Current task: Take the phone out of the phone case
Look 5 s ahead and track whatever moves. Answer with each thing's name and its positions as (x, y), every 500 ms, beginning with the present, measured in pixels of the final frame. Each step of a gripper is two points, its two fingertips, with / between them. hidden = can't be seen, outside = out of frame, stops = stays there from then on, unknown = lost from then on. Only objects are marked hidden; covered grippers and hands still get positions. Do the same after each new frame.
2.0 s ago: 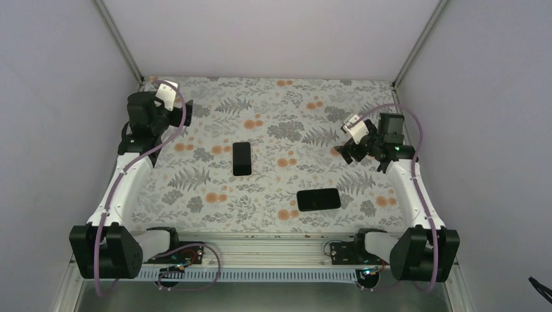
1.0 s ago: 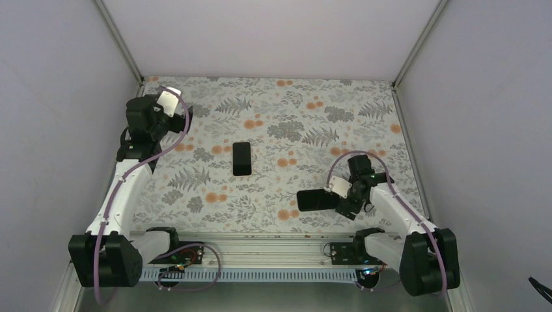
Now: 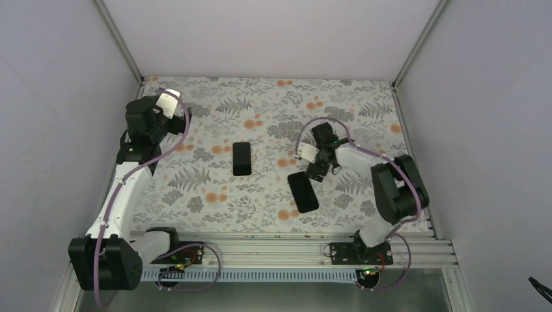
black phone: (303, 191) (299, 191) (299, 191) (299, 191) (299, 191) (299, 191) (299, 188) (295, 169) (276, 147) (268, 143) (263, 146)
black phone case: (303, 191) (299, 191) (299, 191) (299, 191) (299, 191) (299, 191) (299, 188) (295, 169) (276, 147) (268, 143) (263, 146)
robot's left gripper: (160, 97)/(189, 109) (158, 99)/(188, 111) (163, 102)/(191, 116) (167, 104)/(194, 119) (168, 106)/(195, 120) (172, 108)/(197, 124) (191, 114)/(210, 134) (245, 133)/(250, 150) (259, 138)/(262, 146) (263, 139)/(264, 141) (256, 147)/(256, 148)
robot's right gripper: (310, 176)/(318, 153) (290, 169)/(300, 146) (294, 198)/(301, 174) (297, 200)/(304, 176) (296, 201)/(304, 177) (298, 204)/(306, 181) (299, 200)/(306, 183) (295, 174)/(302, 155) (276, 153)/(282, 133) (268, 151)/(274, 129) (292, 145)/(303, 119)

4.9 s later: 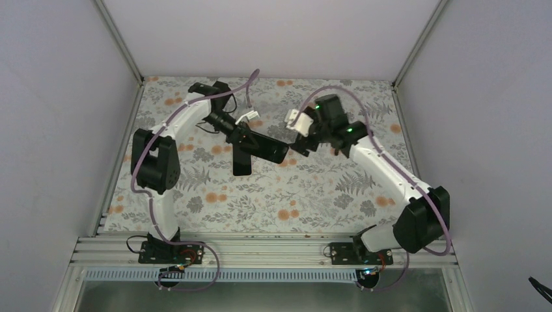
black phone: (263, 146) (259, 148) (260, 147) (260, 148) (259, 145) (259, 159) (260, 161) (261, 157) (261, 157) (260, 156) (258, 153)
black phone case: (263, 146) (259, 148) (260, 147) (260, 148) (259, 145) (259, 159) (260, 161) (261, 157) (261, 157) (260, 156) (258, 153)
robot's left gripper: (258, 146)/(258, 147) (252, 147)/(252, 149) (254, 147)/(254, 149) (253, 148)/(253, 150) (252, 146)/(252, 149) (250, 165)/(250, 168) (252, 157)/(251, 160) (253, 154)/(253, 157) (253, 154)/(253, 157) (251, 155)/(251, 157) (252, 148)/(252, 151)
robot's right gripper: (288, 145)/(298, 118) (288, 156)/(293, 132) (285, 153)/(289, 130) (285, 151)/(289, 129) (285, 146)/(289, 126) (291, 119)/(298, 99) (286, 158)/(287, 132) (285, 162)/(286, 137) (288, 160)/(289, 136) (286, 158)/(288, 135) (282, 145)/(286, 124)

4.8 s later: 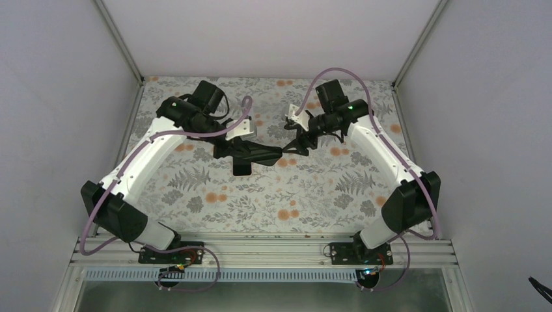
black phone: (257, 153) (261, 155) (262, 155) (258, 152) (259, 145) (269, 115) (272, 84) (274, 71) (275, 68) (273, 69) (266, 68)
black phone case: (257, 153) (261, 155) (262, 155) (258, 152) (259, 145) (269, 115) (272, 84) (274, 71) (275, 68) (273, 69) (266, 68)
robot's left gripper: (250, 152)/(250, 155) (256, 147)/(256, 150) (256, 153)/(256, 156) (253, 148)/(253, 150) (249, 120)/(254, 142) (222, 92)/(239, 123) (258, 93)/(276, 118) (265, 79)/(286, 102) (260, 76)/(282, 96) (263, 74)/(285, 93) (259, 78)/(275, 90)
robot's right gripper: (283, 150)/(286, 128) (278, 150)/(279, 129) (266, 158)/(261, 140) (262, 152)/(262, 150) (259, 148)/(259, 146) (277, 122)/(277, 121) (276, 83)/(278, 82) (276, 82)/(278, 81) (277, 78)/(278, 78) (274, 80)/(275, 79) (271, 77)/(272, 76)

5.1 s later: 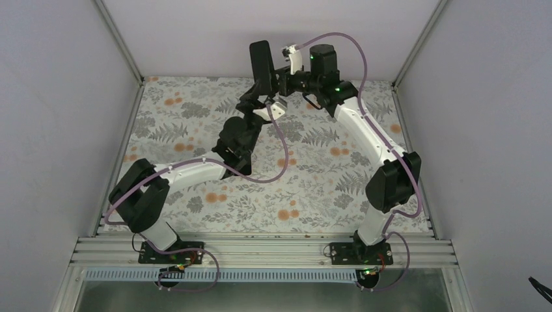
black phone: (263, 67) (259, 61) (258, 63) (257, 74) (226, 77) (185, 118) (179, 154) (179, 161) stops
black phone case: (263, 67) (259, 61) (258, 63) (261, 73) (291, 75) (311, 104) (323, 139) (323, 147) stops
robot's left gripper: (258, 79)/(271, 88) (264, 80)/(268, 82) (262, 80)/(265, 82) (260, 92)/(263, 94) (222, 77)/(223, 77) (195, 118)/(196, 119) (188, 156)/(189, 157) (207, 136)/(219, 159) (188, 92)/(209, 117) (140, 91)/(170, 104) (143, 98)/(171, 109)
robot's right gripper: (268, 76)/(269, 76) (264, 72)/(265, 72) (263, 72)/(264, 71) (264, 82)/(265, 82) (306, 80)/(307, 80) (312, 109)/(313, 109) (326, 148)/(327, 148) (340, 142)/(363, 132) (272, 136)/(289, 115) (215, 170)/(225, 147) (239, 170)/(249, 147)

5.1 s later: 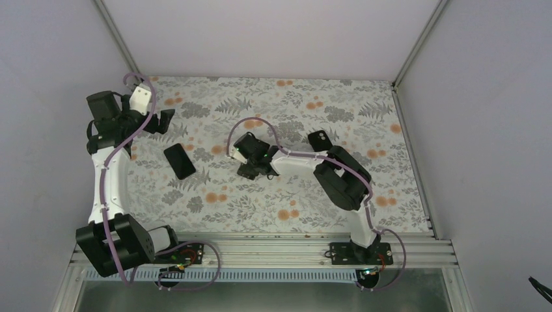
phone in cream case: (247, 159) (257, 150) (258, 149) (266, 157) (247, 140) (234, 133) (233, 134) (234, 142) (236, 144) stops
robot's left gripper: (147, 99)/(173, 111) (150, 105)/(175, 117) (155, 108)/(178, 120) (173, 112)/(189, 121) (216, 128)/(225, 130) (226, 132)/(230, 129) (231, 128)/(231, 128) (230, 144)/(230, 147) (231, 141)/(231, 144) (237, 144)/(237, 146) (235, 143)/(235, 146)
robot's right gripper: (245, 168)/(256, 145) (260, 160)/(273, 140) (261, 162)/(269, 144) (268, 166)/(275, 151) (249, 148)/(257, 129) (237, 141)/(245, 121) (237, 147)/(246, 121) (265, 157)/(268, 137) (263, 162)/(263, 142) stops

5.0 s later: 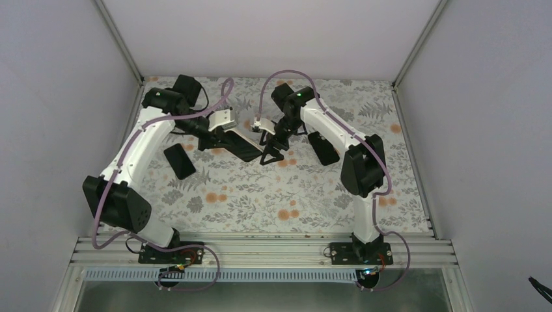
phone in cream case: (240, 144) (243, 149) (243, 148) (244, 147) (243, 147) (249, 158) (248, 156) (248, 155) stops
robot's left gripper: (235, 143)/(235, 146) (237, 147)/(237, 150) (238, 147)/(238, 149) (239, 146)/(239, 149) (238, 145)/(238, 147) (242, 157)/(242, 160) (243, 155)/(242, 157) (241, 153)/(241, 155) stops
robot's right gripper: (262, 163)/(262, 145) (262, 158)/(262, 139) (269, 168)/(268, 150) (266, 164)/(266, 145) (266, 158)/(266, 139) (279, 135)/(285, 118) (273, 162)/(272, 141) (273, 163)/(272, 144) (272, 165)/(271, 146) stops

